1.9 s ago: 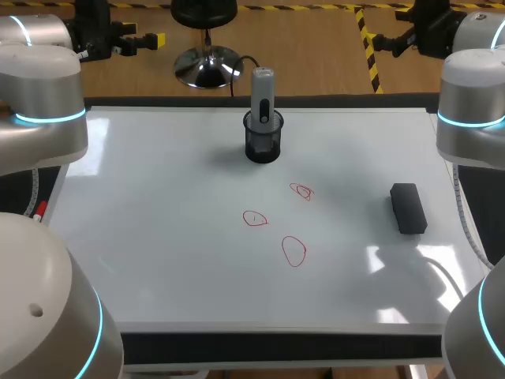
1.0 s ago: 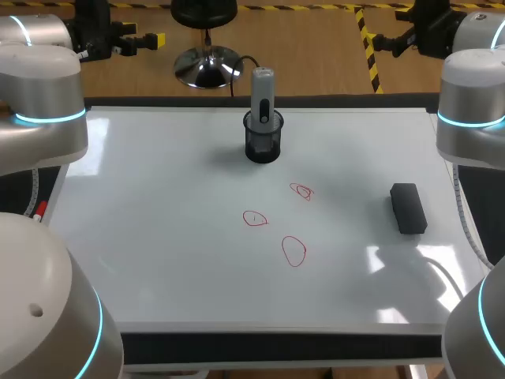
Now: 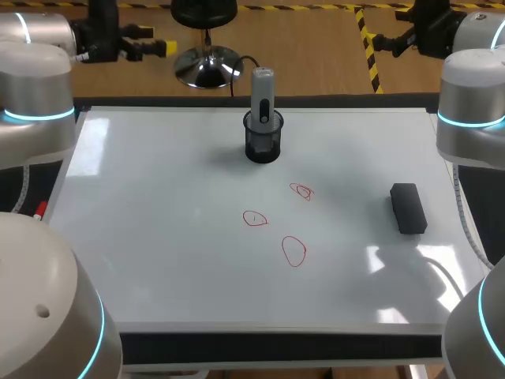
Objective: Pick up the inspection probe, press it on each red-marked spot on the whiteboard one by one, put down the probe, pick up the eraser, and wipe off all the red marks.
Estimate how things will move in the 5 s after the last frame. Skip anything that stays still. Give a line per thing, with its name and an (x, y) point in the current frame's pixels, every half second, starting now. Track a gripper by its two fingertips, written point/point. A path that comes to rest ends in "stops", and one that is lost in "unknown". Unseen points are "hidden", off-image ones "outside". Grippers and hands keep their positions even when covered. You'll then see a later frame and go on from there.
robot's left gripper: (154, 32)/(175, 43) (164, 40)/(179, 55) (173, 50)/(183, 65) (190, 62)/(196, 78) (206, 70)/(209, 87) (222, 80)/(223, 96) (233, 83)/(233, 97) (248, 87)/(246, 101) (258, 90)/(255, 104) (264, 96)/(259, 110) (270, 98)/(267, 114)

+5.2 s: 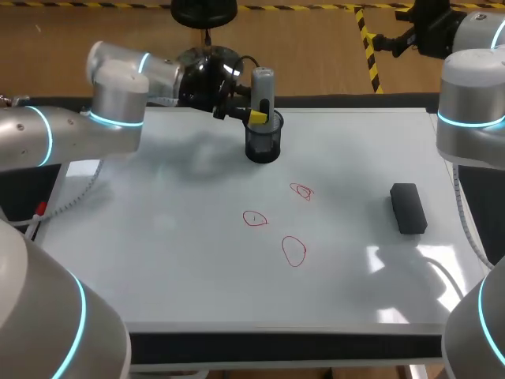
white inspection probe: (262, 111) (262, 111) (259, 112) (258, 113) (258, 114) (257, 116) (256, 117) (256, 113) (257, 109) (258, 102) (261, 91)
robot's left gripper: (270, 98)/(267, 115) (269, 97)/(265, 113) (268, 100)/(265, 110) (267, 100)/(264, 110) (267, 100)/(264, 113) (266, 103)/(263, 117) (265, 103)/(262, 117) (265, 103)/(262, 117) (269, 96)/(266, 111) (267, 87)/(263, 103) (271, 76)/(267, 92)

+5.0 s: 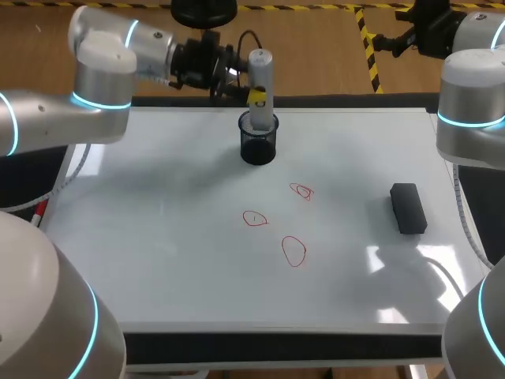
white inspection probe: (261, 91) (265, 83) (259, 90) (253, 97) (241, 112) (241, 131) (245, 145) (250, 158) (255, 171) (253, 179) (251, 184)
robot's left gripper: (271, 76)/(267, 92) (275, 69)/(271, 85) (275, 72)/(271, 88) (264, 82)/(259, 98) (252, 97)/(247, 114) (252, 115)/(247, 131) (258, 131)/(253, 148) (264, 143)/(259, 160) (268, 158)/(263, 175) (264, 165)/(260, 182) (262, 172)/(258, 189)

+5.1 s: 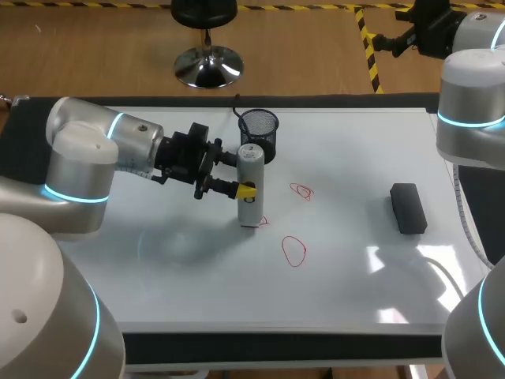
robot's left gripper: (261, 172)/(257, 189) (260, 178)/(256, 195) (263, 181)/(258, 198) stops
robot's right gripper: (366, 36)/(392, 16) (366, 36)/(392, 16) (366, 36)/(392, 16) (366, 36)/(392, 16) (366, 36)/(392, 16) (366, 36)/(392, 16) (366, 36)/(392, 16) (364, 34)/(389, 14) (386, 15)/outside (412, 16)/outside (421, 19)/outside

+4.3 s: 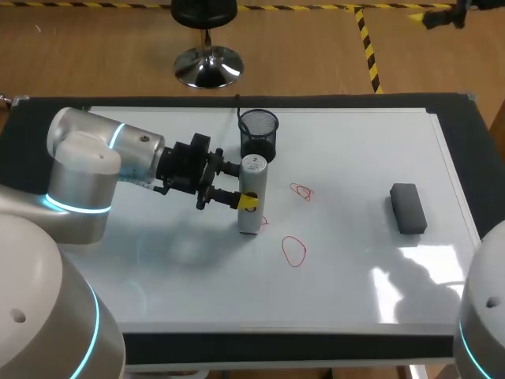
robot's right gripper: (408, 18)/outside (415, 16)/outside (428, 19)/outside (426, 19)/outside (433, 30)/outside (451, 44)/(484, 21) (459, 46)/(491, 23) (459, 52)/(493, 32) (458, 69)/(498, 59) (448, 102)/(492, 93) (453, 106)/(496, 96)

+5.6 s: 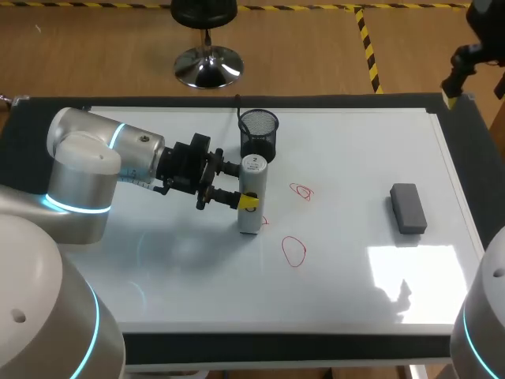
robot's right gripper: (448, 107)/(493, 99) (430, 130)/(476, 128) (415, 163)/(458, 158) (398, 173)/(439, 167) (394, 178)/(434, 174) (396, 188)/(435, 184) (394, 198)/(432, 194) (389, 210)/(426, 206) stops

